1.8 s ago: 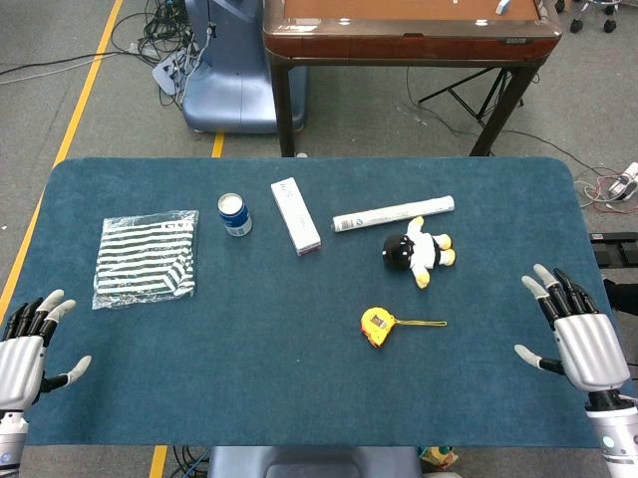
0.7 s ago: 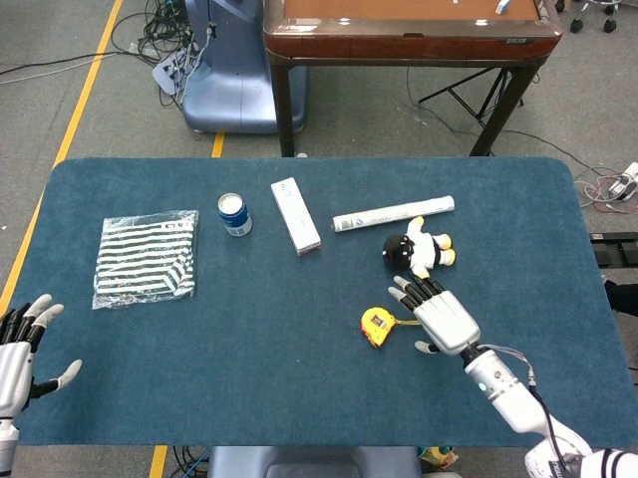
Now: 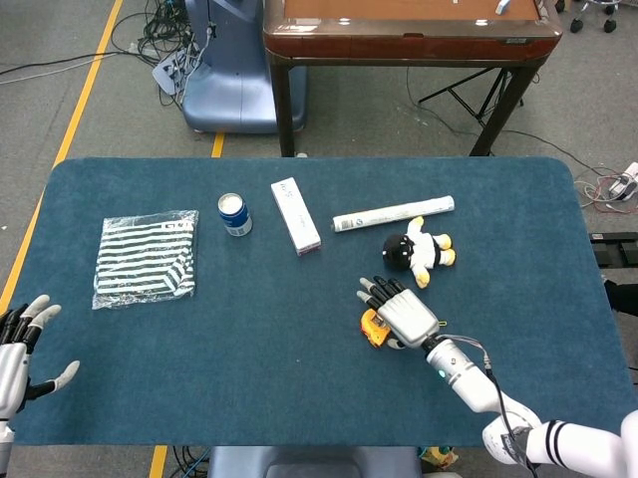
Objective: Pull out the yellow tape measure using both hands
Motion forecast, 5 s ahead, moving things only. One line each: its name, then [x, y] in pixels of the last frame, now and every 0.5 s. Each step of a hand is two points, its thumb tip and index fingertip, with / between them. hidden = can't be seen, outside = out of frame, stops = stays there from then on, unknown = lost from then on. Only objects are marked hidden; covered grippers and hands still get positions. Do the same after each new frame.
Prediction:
yellow tape measure: [378, 326] [366, 322] [366, 320] [366, 320] [366, 320] [363, 319] [340, 310] [302, 301] [270, 303] [255, 302] [246, 300]
left robot hand: [78, 362]/[60, 307] [66, 364]/[45, 310] [66, 365]/[45, 310] [67, 365]/[46, 311] [66, 366]/[46, 311] [67, 363]/[47, 309] [86, 334]/[76, 278] [139, 317]/[120, 250] [174, 313]/[155, 246] [193, 314]/[175, 246] [205, 312]/[188, 246]
right robot hand: [388, 342]/[358, 293] [355, 336]/[325, 286] [367, 337]/[342, 288] [372, 337]/[353, 292] [369, 335]/[355, 298] [366, 334]/[355, 298] [344, 327]/[333, 289] [306, 319]/[298, 278] [274, 321]/[267, 280] [258, 320]/[251, 278] [249, 318]/[243, 276]

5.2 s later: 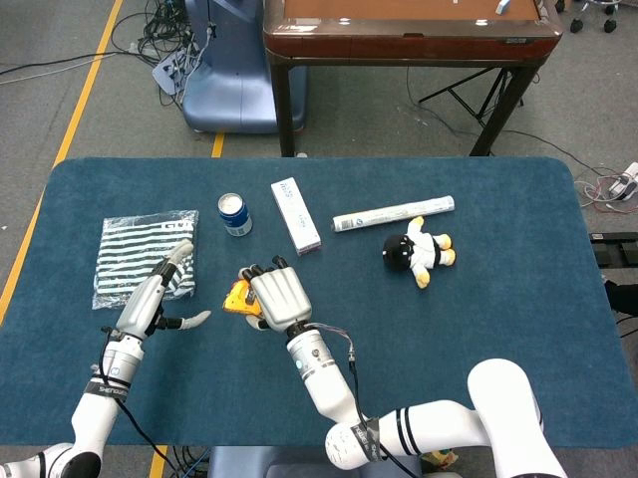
yellow tape measure: [242, 299] [236, 297] [231, 296] [229, 297] [228, 298] [228, 298] [236, 296] [241, 292] [249, 288] stops
left robot hand: [209, 312]/[192, 246] [215, 312]/[197, 245] [219, 309]/[198, 244] [219, 309]/[198, 243] [213, 308]/[190, 242] [204, 302]/[178, 241] [195, 298]/[168, 238] [184, 295]/[174, 260] [177, 288]/[174, 267] [171, 284]/[171, 271] [170, 282]/[175, 275]
right robot hand: [246, 317]/[240, 275] [240, 316]/[234, 274] [235, 314]/[229, 273] [233, 315]/[227, 274] [233, 316]/[227, 274] [233, 316]/[226, 274] [240, 314]/[234, 273] [244, 310]/[239, 269] [252, 305]/[247, 266] stops

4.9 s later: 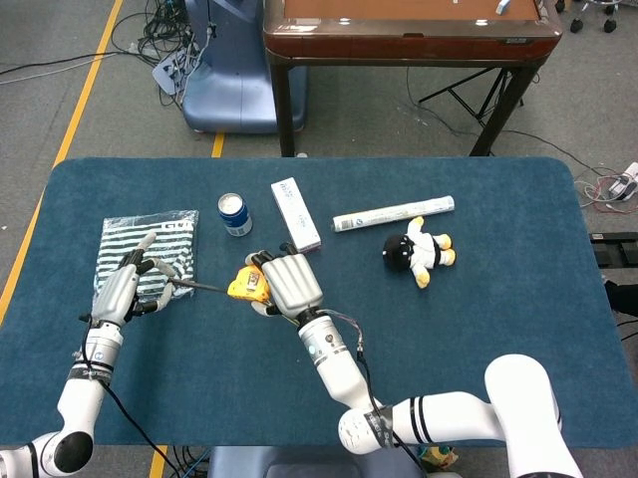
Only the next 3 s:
yellow tape measure: [249, 285] [251, 284] [256, 283] [272, 284] [301, 287] [352, 299] [375, 308]
left robot hand: [170, 283]/[174, 275] [167, 280]/[176, 277] [161, 279]/[174, 280] [150, 279]/[161, 279] [141, 284]/[153, 282] [143, 301]/[155, 299] [135, 305]/[148, 303]
right robot hand: [252, 302]/[247, 262] [253, 301]/[248, 261] [258, 300]/[253, 260] [275, 301]/[269, 261] [304, 304]/[297, 265] [355, 316]/[350, 277] [379, 325]/[374, 286]

